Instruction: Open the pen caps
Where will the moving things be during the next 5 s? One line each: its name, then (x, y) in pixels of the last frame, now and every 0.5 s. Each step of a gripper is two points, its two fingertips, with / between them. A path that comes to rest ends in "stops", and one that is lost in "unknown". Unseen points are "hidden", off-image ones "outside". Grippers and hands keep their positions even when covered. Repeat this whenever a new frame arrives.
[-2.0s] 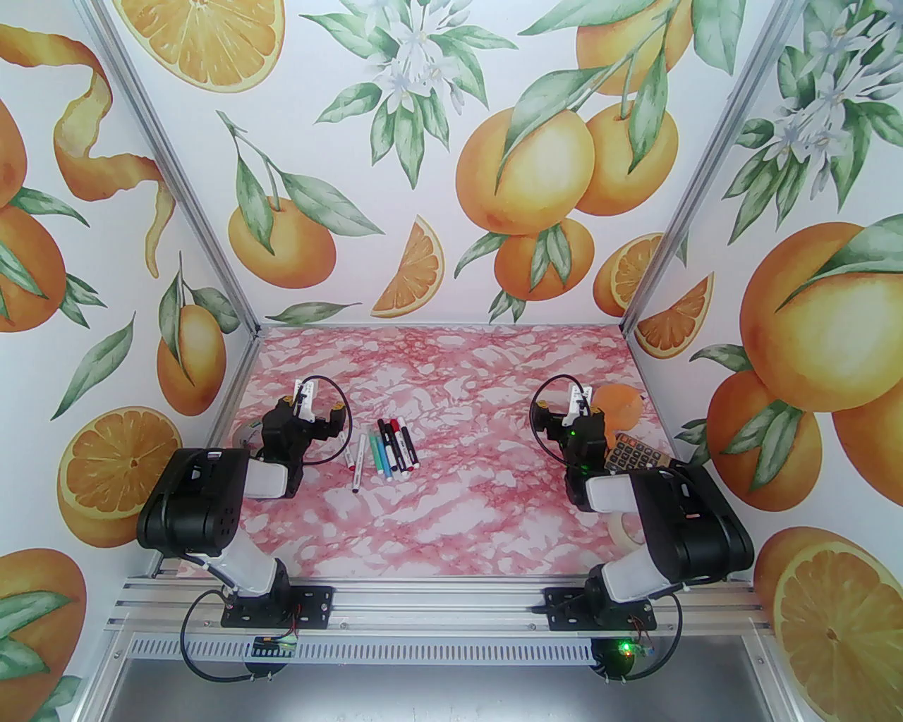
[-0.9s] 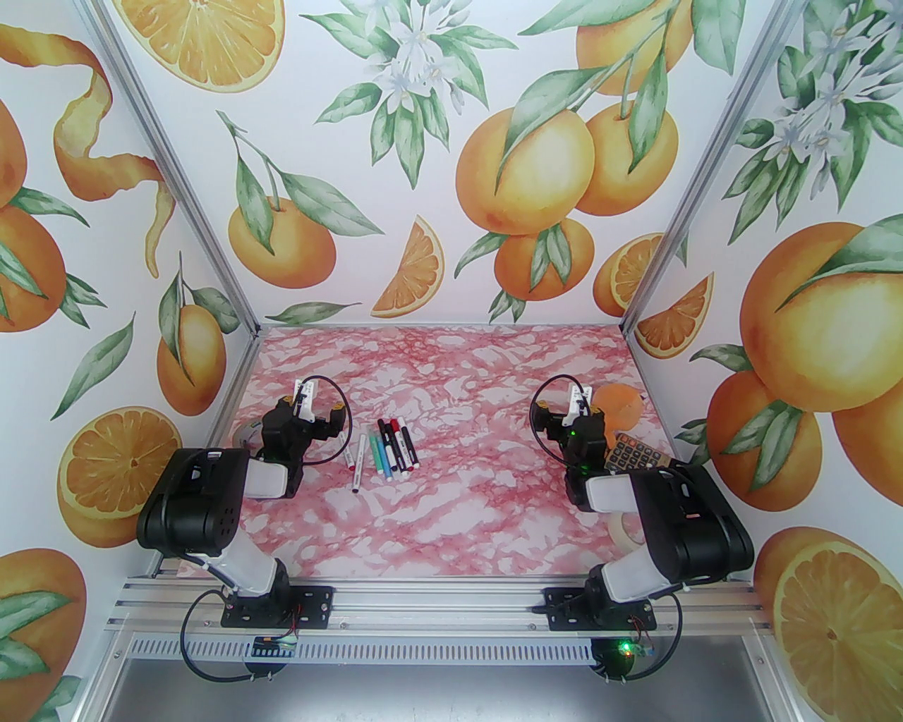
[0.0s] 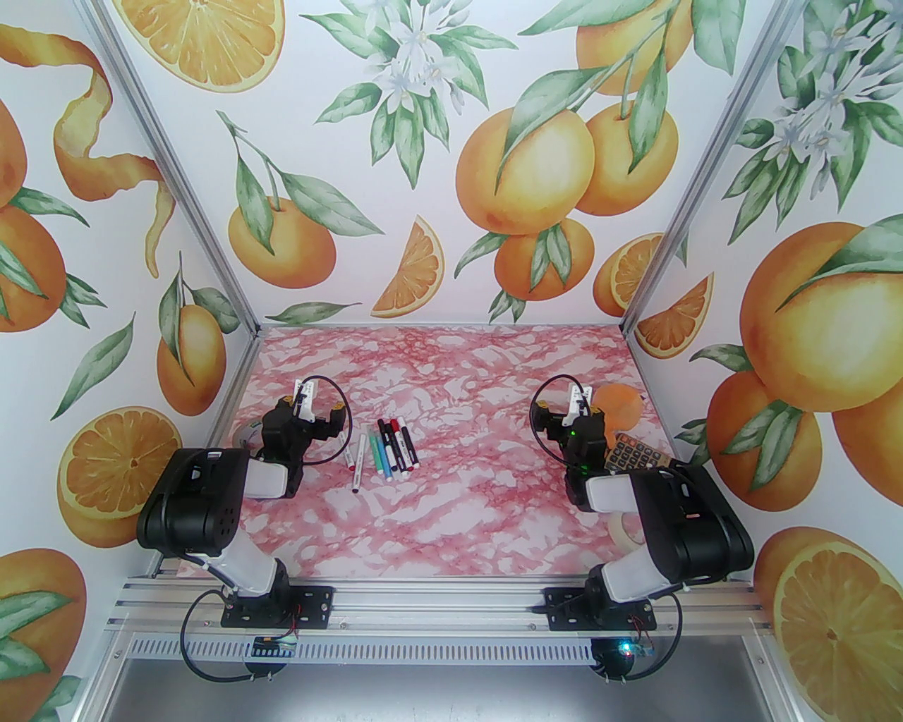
left gripper: (286, 399)/(340, 405) (286, 399)/(340, 405) (286, 399)/(340, 405) (285, 387)/(342, 394) (298, 384)/(357, 392) (311, 397)/(365, 404) (318, 416)/(361, 421) (326, 436)/(358, 438) (328, 443)/(357, 444) (331, 446)/(357, 446) (330, 450)/(353, 450)
right gripper: (542, 402)/(597, 409) (543, 402)/(598, 409) (543, 403)/(598, 410) (545, 395)/(602, 401) (537, 396)/(594, 403) (516, 418)/(570, 420) (493, 450)/(542, 442) (469, 482)/(514, 465) (446, 491)/(490, 473) stops

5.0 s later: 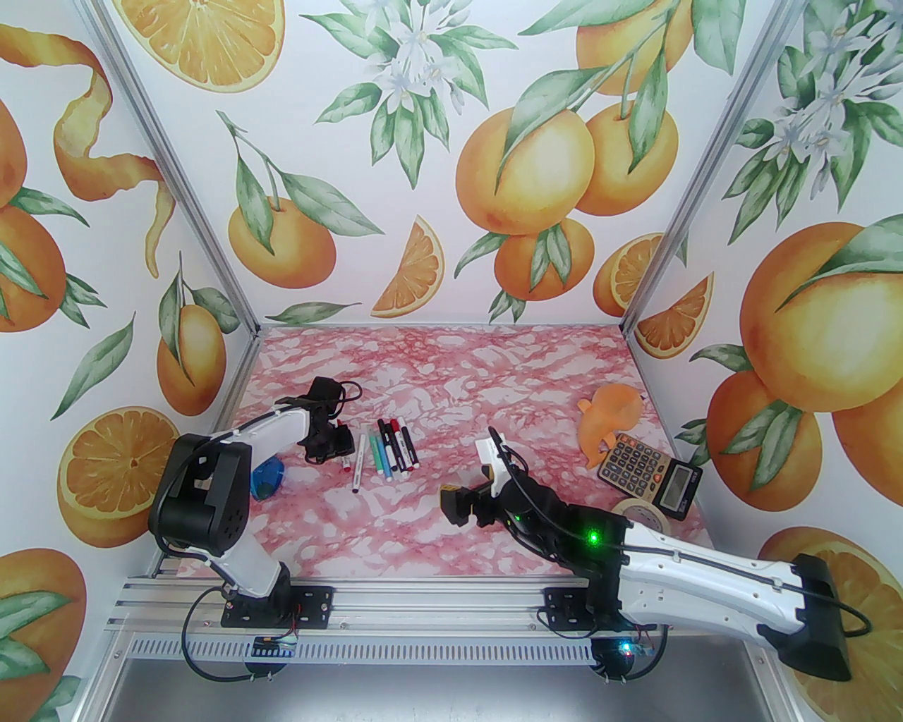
white marker with red tip: (343, 451) (339, 453) (337, 453) (337, 444) (364, 430) (420, 438) (455, 456) (469, 463) (474, 466) stops
red marker cap: (339, 429) (339, 429) (339, 429) (339, 420) (366, 401) (427, 407) (465, 426) (480, 433) hidden hidden hidden
left gripper: (330, 450)/(353, 450) (333, 453)/(348, 453) (334, 453)/(347, 453) (334, 447)/(347, 447) (359, 437)/(369, 438) (413, 449)/(421, 451) (448, 467)/(457, 472) (462, 474)/(470, 480) (467, 477)/(475, 483) stops
right gripper: (444, 489)/(488, 471) (444, 488)/(487, 470) (443, 486)/(485, 468) (444, 484)/(488, 468) (465, 459)/(501, 452) (468, 438)/(489, 437) (473, 429)/(488, 435) (477, 426)/(488, 434) (478, 427)/(487, 434) stops

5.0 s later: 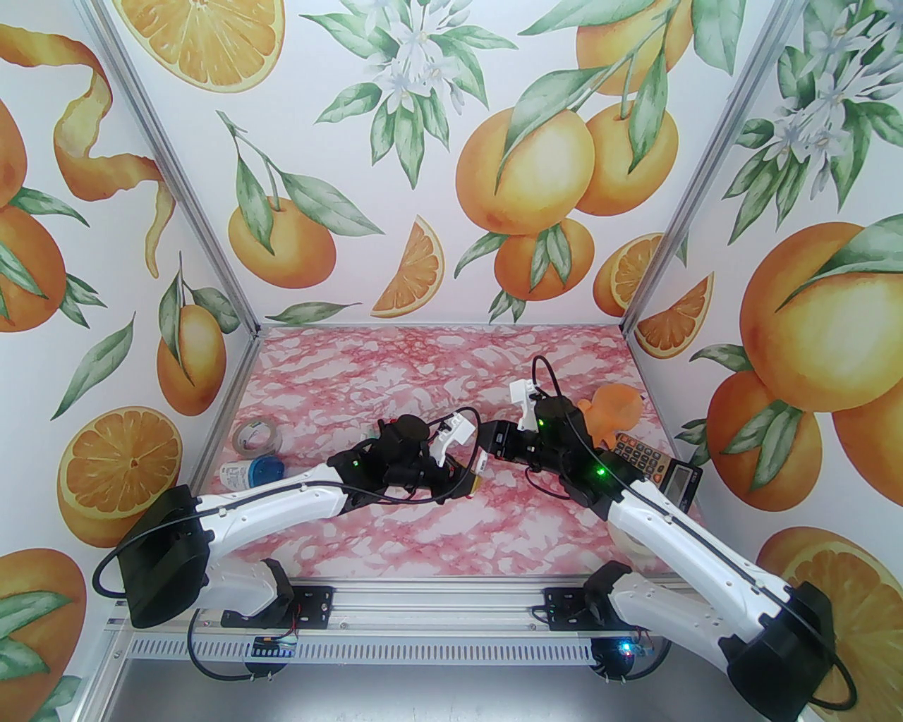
right gripper: (480, 433)/(487, 439) (483, 434)/(490, 440) (482, 433)/(489, 439) (481, 434)/(488, 439) (481, 435)/(488, 441) (480, 434)/(487, 440) (480, 432)/(487, 438) (479, 427)/(486, 432) (480, 423)/(487, 429) (483, 416)/(490, 421) (495, 393)/(501, 399)

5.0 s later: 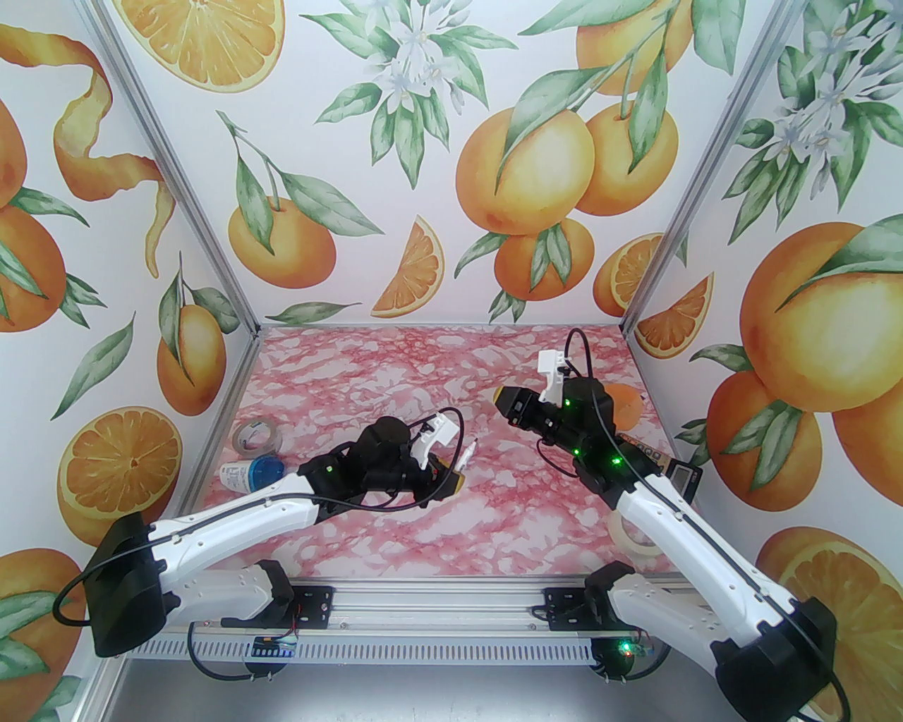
white marker with red tip: (461, 464) (439, 450) (423, 447) (424, 449) (426, 452) (429, 454) (430, 456) (430, 456) (430, 456) (421, 456) (405, 457)
left gripper: (454, 477)/(463, 482) (433, 464)/(443, 470) (418, 461)/(427, 467) (418, 462)/(427, 468) (420, 465)/(428, 471) (422, 468)/(430, 474) (423, 470)/(432, 475) (423, 470)/(432, 475) (423, 470)/(432, 475) (415, 470)/(424, 474) (399, 470)/(409, 473)
right gripper: (495, 393)/(501, 399) (495, 424)/(502, 429) (476, 430)/(484, 433) (473, 430)/(482, 433) (476, 435)/(484, 437) (480, 441)/(488, 443) (483, 446)/(492, 446) (483, 446)/(494, 446) stops

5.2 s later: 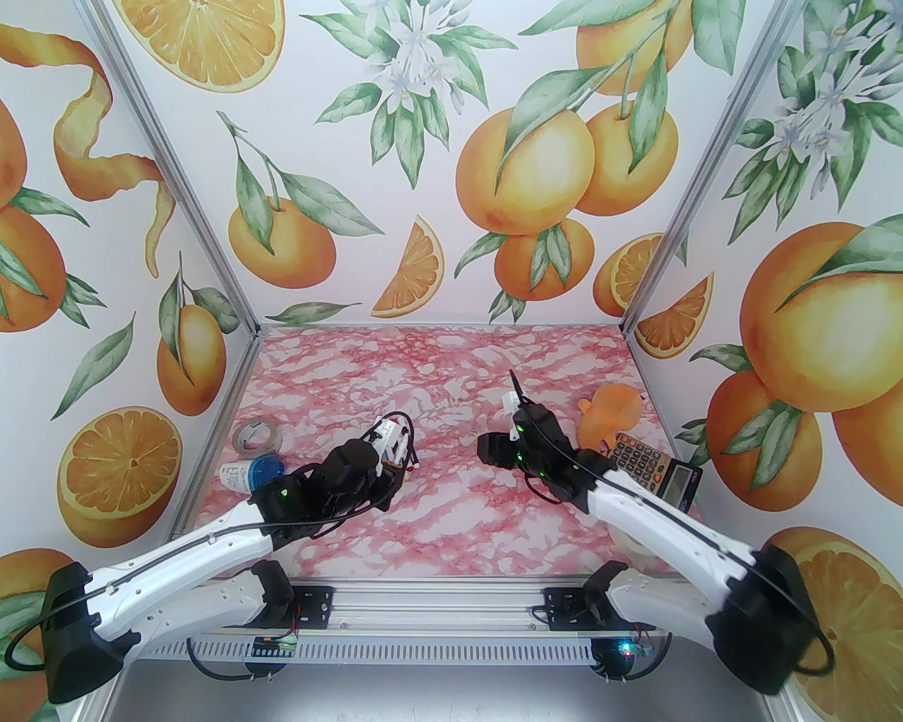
white marker with red tip: (398, 457) (358, 467) (342, 467) (338, 459) stops
left gripper: (392, 470)/(404, 472) (353, 476)/(366, 478) (338, 471)/(352, 472) (334, 460)/(348, 461) (331, 455)/(346, 457) (329, 458)/(346, 459) (325, 458)/(348, 460) (326, 455)/(355, 457) (339, 454)/(369, 457) (350, 460)/(374, 463) (353, 462)/(371, 464)
right gripper: (478, 447)/(499, 444) (470, 457)/(492, 453) (466, 463)/(490, 458) (468, 466)/(492, 461) stops

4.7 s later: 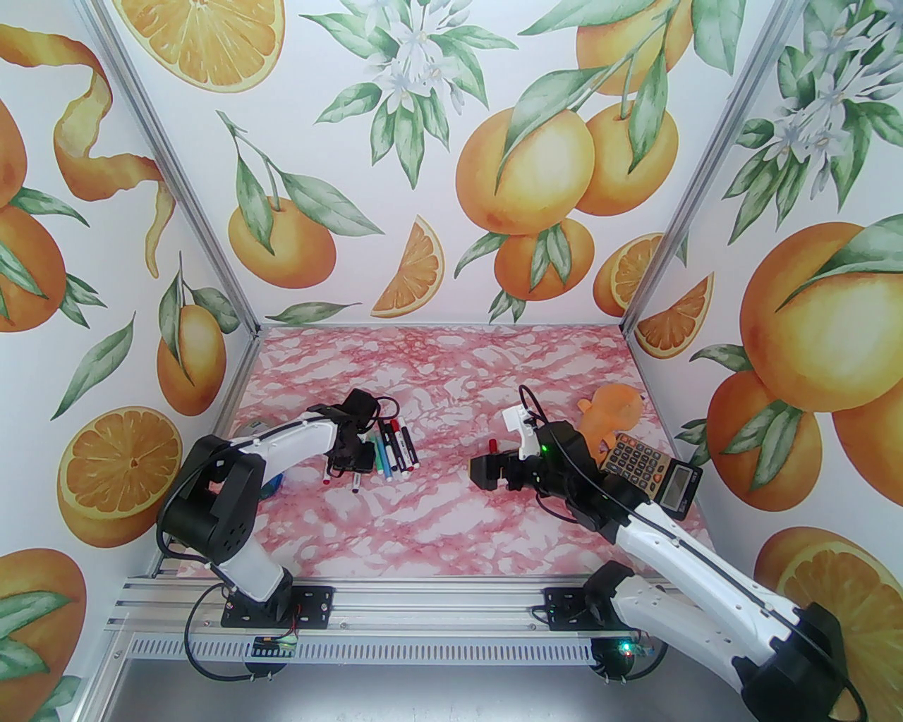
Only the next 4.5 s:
long white pen with black end: (358, 463) (358, 463) (395, 463) (431, 464) (467, 465) (473, 472) (475, 475) (476, 475) (473, 470) (474, 467)
left gripper: (351, 461)/(372, 464) (354, 463)/(370, 464) (389, 464)/(403, 467) (425, 466)/(436, 471) (460, 468)/(468, 474) (468, 474)/(477, 479) stops
right gripper: (470, 470)/(494, 465) (470, 470)/(494, 465) (469, 457)/(491, 456) (469, 444)/(488, 447) (468, 432)/(485, 439) (471, 430)/(487, 439) (472, 431)/(487, 440) stops

